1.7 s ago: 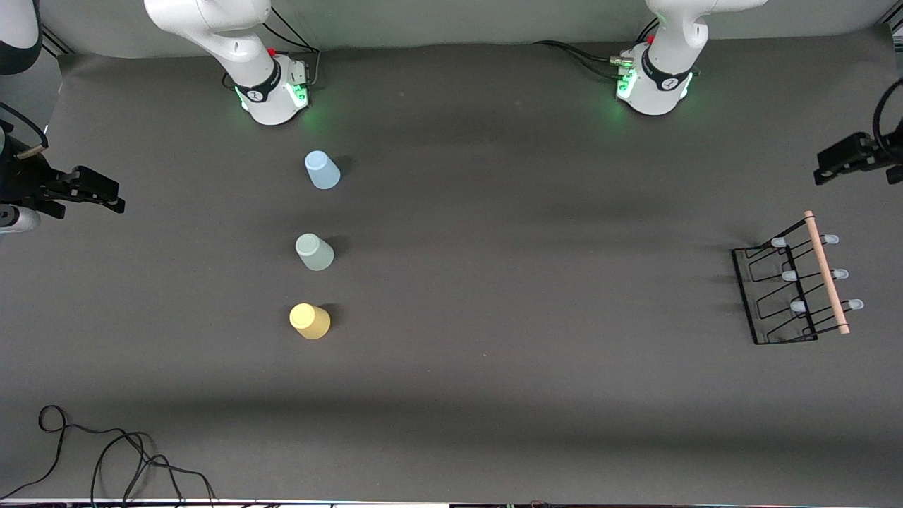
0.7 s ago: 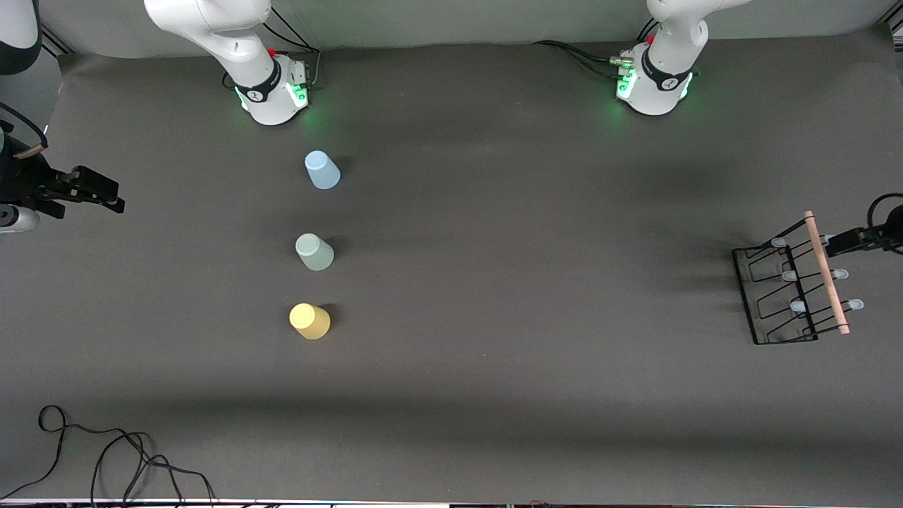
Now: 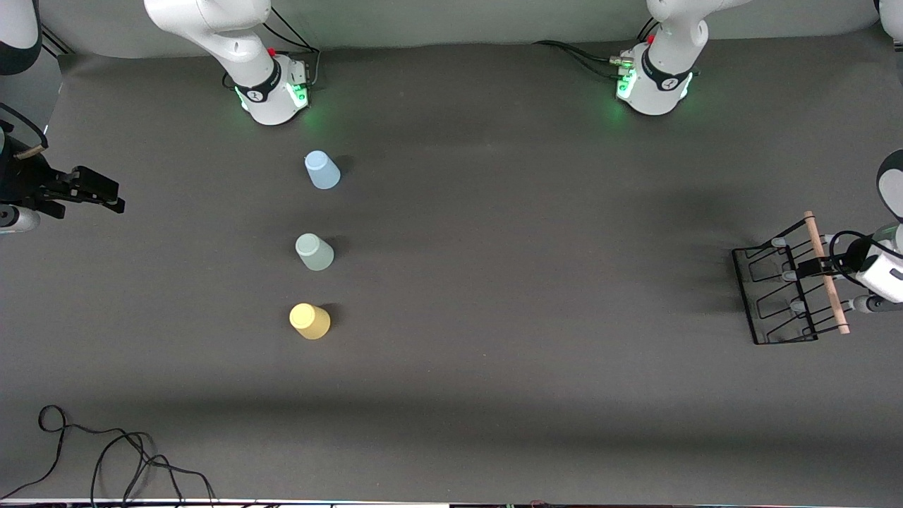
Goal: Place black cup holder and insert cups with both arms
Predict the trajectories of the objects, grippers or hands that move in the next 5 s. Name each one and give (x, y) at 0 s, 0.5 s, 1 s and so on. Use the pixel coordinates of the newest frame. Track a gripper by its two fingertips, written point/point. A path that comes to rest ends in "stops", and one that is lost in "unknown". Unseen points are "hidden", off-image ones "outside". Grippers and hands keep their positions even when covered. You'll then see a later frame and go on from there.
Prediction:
black wire cup holder with wooden handle: (796, 282) (796, 282) (797, 282) (801, 282) (756, 275) (675, 262) (557, 255) (453, 238) (430, 232) stops
robot's left gripper: (802, 273)/(843, 269) (803, 281)/(840, 279) (818, 282)/(827, 282) (820, 283)/(828, 283) (805, 269)/(814, 269) (696, 261)/(704, 261) (551, 253)/(559, 253) (437, 230)/(445, 230) (411, 221)/(418, 222) (412, 226)/(419, 226) (407, 233)/(444, 234)
robot's right gripper: (66, 213)/(121, 208) (66, 213)/(121, 208) (66, 213)/(121, 208) (66, 212)/(121, 208) (66, 212)/(121, 208) (66, 212)/(120, 208) (65, 212)/(120, 208) (65, 212)/(119, 207) (66, 210)/(120, 206) (107, 201)/(155, 208) (199, 213)/(241, 222)

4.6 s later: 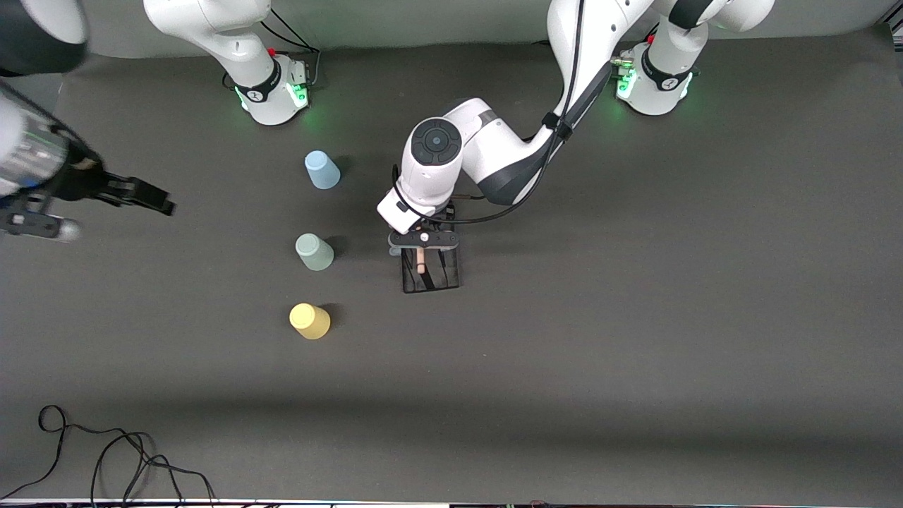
pale green cup: (315, 251) (315, 251) (315, 251) (315, 251) (315, 251) (339, 228) (363, 205) (383, 199) (396, 200) stops
robot's left gripper: (411, 226)/(420, 226) (411, 235)/(452, 235) (514, 234)/(566, 229) (674, 252)/(729, 246) (768, 219)/(827, 213) (768, 186)/(829, 186) (765, 192)/(823, 193) (782, 193)/(842, 192) stops
robot's right gripper: (122, 201)/(169, 210) (208, 217)/(249, 226) (262, 230)/(296, 239) (289, 244)/(322, 252) (295, 248)/(324, 256) (297, 245)/(320, 251) (344, 202)/(368, 210) (379, 178)/(403, 187) (373, 179)/(406, 192) (324, 223)/(360, 232) (278, 290)/(315, 299)

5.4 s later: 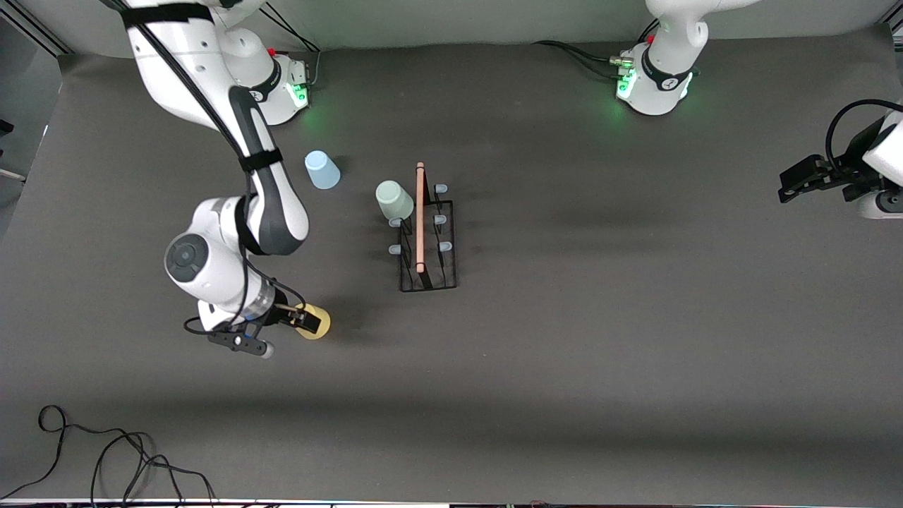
yellow cup: (310, 320) (310, 320) (311, 320) (311, 316) (334, 289) (372, 258) (385, 254) (393, 255) stops
robot's right gripper: (279, 320)/(314, 329) (289, 323)/(322, 332) (292, 320)/(325, 328) (295, 318)/(322, 324) (304, 290)/(331, 298) (358, 256)/(386, 266) (374, 252)/(401, 262) (369, 251)/(404, 264) (335, 253)/(372, 267) (206, 217)/(249, 225) (104, 201)/(155, 205)

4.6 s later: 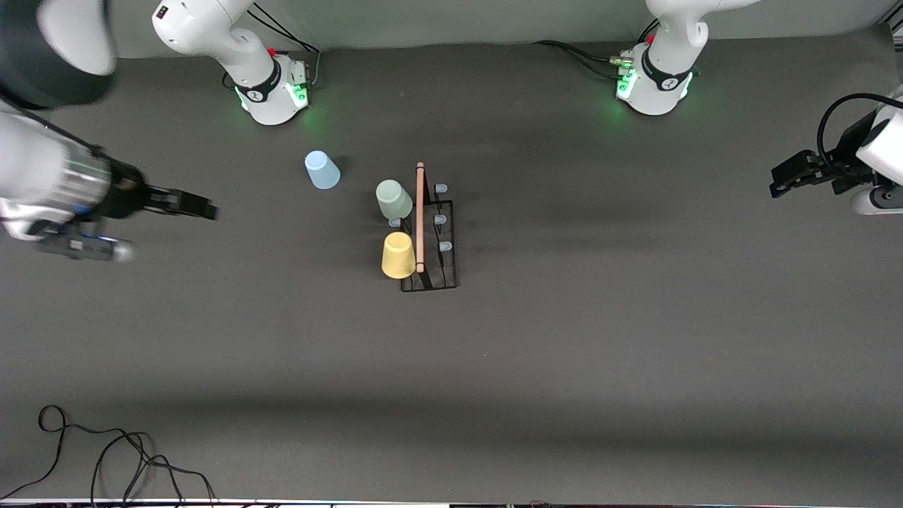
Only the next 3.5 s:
robot's left gripper: (775, 192)/(833, 189) (769, 196)/(828, 194) (770, 200)/(829, 198) (776, 203)/(837, 201) (785, 205)/(848, 202) (791, 212)/(853, 209) stops
robot's right gripper: (164, 208)/(210, 213) (102, 202)/(154, 205) (106, 198)/(158, 201) (97, 203)/(150, 205) (87, 197)/(141, 197) (91, 197)/(144, 197) (96, 197)/(149, 196) (98, 198)/(152, 197)

